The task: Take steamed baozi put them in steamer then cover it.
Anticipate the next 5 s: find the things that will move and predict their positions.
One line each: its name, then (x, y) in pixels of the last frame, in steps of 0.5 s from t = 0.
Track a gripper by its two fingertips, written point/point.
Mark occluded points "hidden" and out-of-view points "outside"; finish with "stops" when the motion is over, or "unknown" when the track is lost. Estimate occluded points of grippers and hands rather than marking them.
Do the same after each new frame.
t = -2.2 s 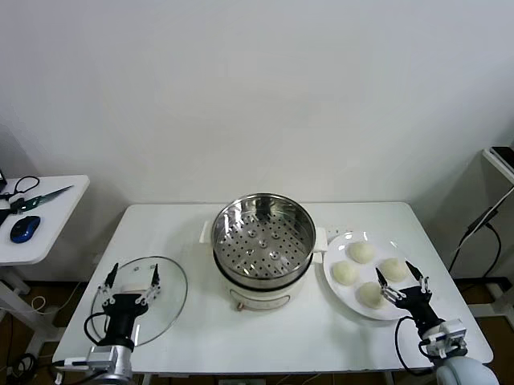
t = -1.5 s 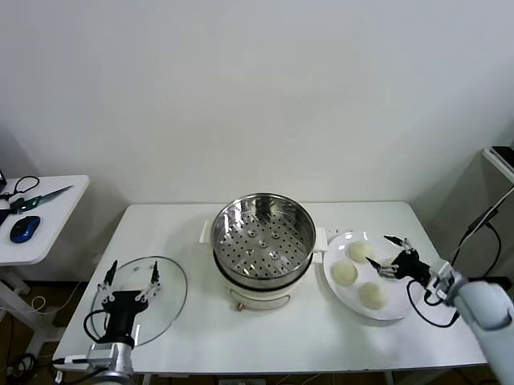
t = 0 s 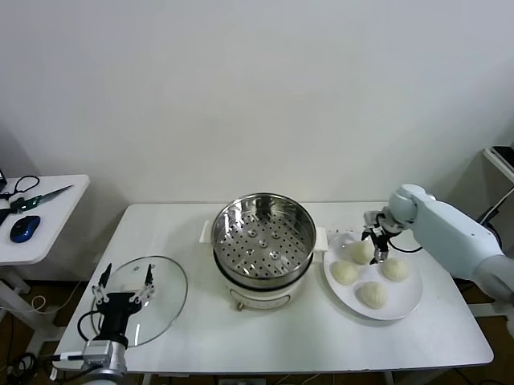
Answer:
white baozi: (361, 252) (359, 251) (359, 249) (335, 220) (306, 185) (265, 201) (263, 214) (262, 224) stops
right gripper: (361, 239)/(370, 264) (358, 239)/(366, 261) (358, 238)/(365, 258) (330, 210)/(344, 228) (296, 176)/(317, 190) (251, 195)/(279, 199) (249, 208)/(278, 212) (254, 215)/(282, 221) (286, 201)/(309, 218) (314, 195)/(332, 220) (323, 218)/(337, 244)

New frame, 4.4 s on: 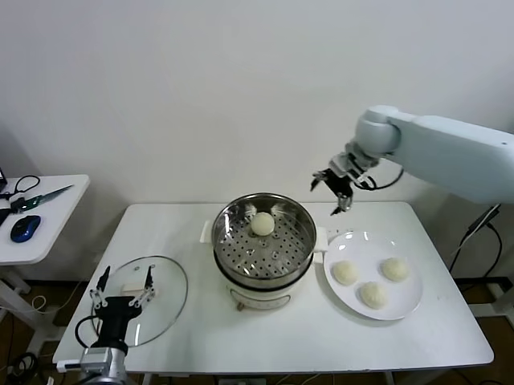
white baozi: (345, 273) (345, 273) (345, 273) (345, 273) (344, 261) (332, 214) (285, 195) (243, 226) (239, 247) stops
left gripper: (109, 265)/(150, 266) (108, 269)/(149, 269) (107, 272)/(147, 272) (105, 275)/(145, 275) (106, 275)/(146, 275) (111, 274)/(152, 275) (117, 275)/(157, 276) stops
right gripper: (312, 190)/(331, 215) (322, 213)/(336, 239) (331, 237)/(342, 263) (341, 260)/(347, 287) (343, 248)/(347, 273) (330, 202)/(333, 227) (285, 183)/(286, 208) (243, 213)/(245, 240) (238, 233)/(242, 260) (247, 222)/(252, 251) (304, 210)/(313, 238)

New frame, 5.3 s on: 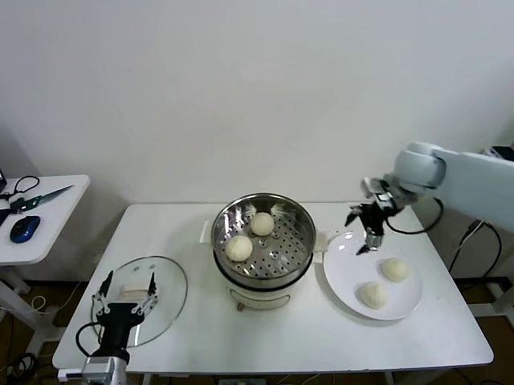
white baozi: (373, 294) (373, 294) (373, 294) (372, 292) (370, 281) (362, 233) (323, 204) (278, 233) (265, 255) (263, 265) (263, 265)
left gripper: (112, 270)/(153, 272) (112, 276)/(153, 278) (110, 279)/(151, 281) (110, 280)/(151, 282) stops
right gripper: (345, 225)/(357, 254) (376, 268)/(389, 297) (370, 281)/(382, 310) (368, 279)/(380, 306) (365, 268)/(377, 292) (353, 222)/(371, 243) (310, 197)/(336, 210) (264, 225)/(294, 231) (250, 249)/(282, 253) (254, 246)/(285, 254) (271, 212)/(299, 229)

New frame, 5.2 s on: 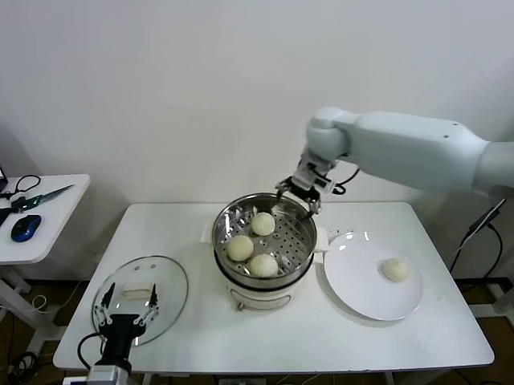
white baozi: (394, 269) (394, 269) (394, 269) (394, 269) (394, 269) (380, 245) (352, 209) (302, 196) (285, 223) (288, 238) (288, 242)
left gripper: (114, 282)/(155, 283) (111, 282)/(152, 283) (110, 284)/(151, 285) (111, 286)/(152, 287) (110, 286)/(151, 287) (114, 285)/(154, 286) (120, 282)/(160, 284) (126, 279)/(166, 282) (125, 279)/(164, 282) (126, 276)/(166, 280) (126, 274)/(165, 278)
right gripper: (278, 198)/(305, 219) (348, 207)/(364, 233) (384, 238)/(397, 265) (392, 253)/(403, 278) (388, 256)/(398, 282) (376, 233)/(383, 257) (348, 198)/(353, 222) (300, 184)/(303, 210) (283, 210)/(288, 237) (286, 222)/(292, 250) (286, 218)/(294, 245)

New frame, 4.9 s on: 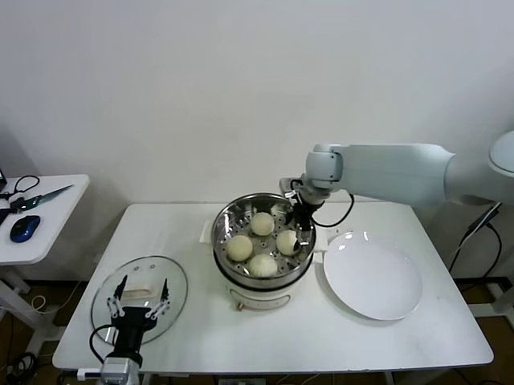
glass lid with white handle: (139, 302) (139, 302) (139, 302) (139, 302) (139, 302) (139, 302) (139, 302) (139, 302) (137, 302) (134, 296) (118, 278)
left gripper: (127, 274)/(166, 278) (122, 274)/(162, 278) (120, 266)/(161, 270) (118, 263)/(153, 276) (130, 270)/(144, 292) (135, 278)/(137, 300) (137, 267)/(137, 294) (135, 262)/(136, 292) (137, 270)/(137, 290) (136, 265)/(135, 285) (118, 244)/(117, 264)
right gripper: (287, 223)/(295, 250) (284, 196)/(289, 223) (290, 166)/(279, 193) (333, 167)/(314, 187) (374, 198)/(349, 211) (387, 225)/(361, 236) (389, 237)/(362, 247) (385, 242)/(359, 253) (381, 245)/(355, 256) (381, 245)/(355, 257) (386, 244)/(361, 255)

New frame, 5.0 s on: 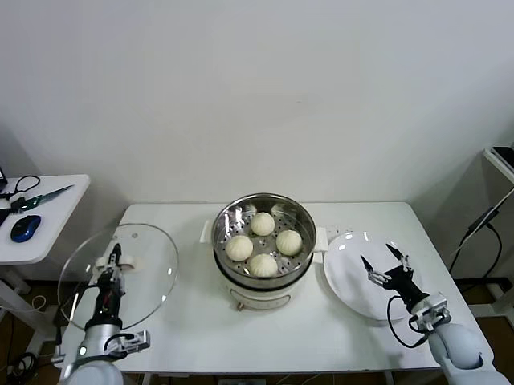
glass lid with white handle: (118, 278) (136, 248) (200, 230) (254, 228) (261, 233) stops
left gripper: (118, 244)/(117, 264) (134, 212)/(133, 234) (200, 194)/(199, 216) (254, 192)/(253, 213) (263, 198)/(262, 219) (264, 201)/(264, 222) (264, 202)/(264, 222) (265, 203)/(265, 225) (260, 203)/(262, 226) (253, 202)/(257, 228) (247, 201)/(254, 229)

